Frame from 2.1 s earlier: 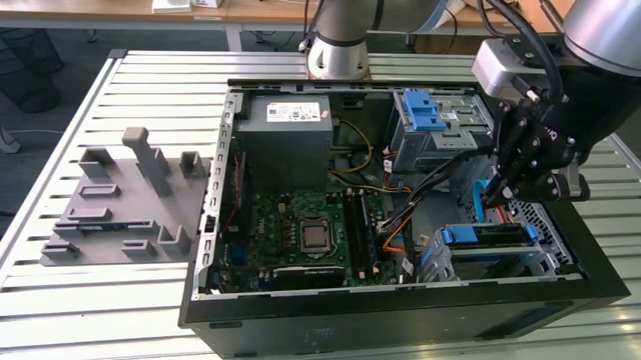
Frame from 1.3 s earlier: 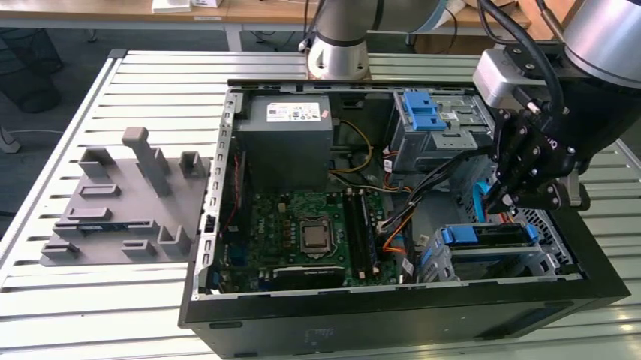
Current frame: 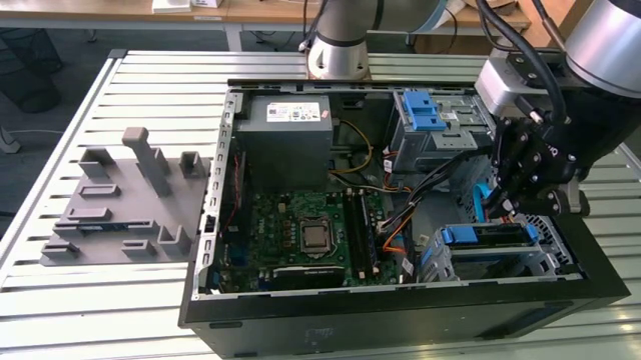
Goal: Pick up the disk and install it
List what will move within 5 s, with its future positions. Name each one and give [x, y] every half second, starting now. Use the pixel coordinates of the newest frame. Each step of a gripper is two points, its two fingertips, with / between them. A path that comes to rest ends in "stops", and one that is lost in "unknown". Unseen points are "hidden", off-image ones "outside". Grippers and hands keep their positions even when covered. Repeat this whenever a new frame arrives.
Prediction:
gripper: [494, 209]/[496, 213] [492, 215]/[495, 220] [493, 215]/[495, 220] [494, 216]/[496, 220] [491, 218]/[493, 222] [493, 221]/[495, 226] stops

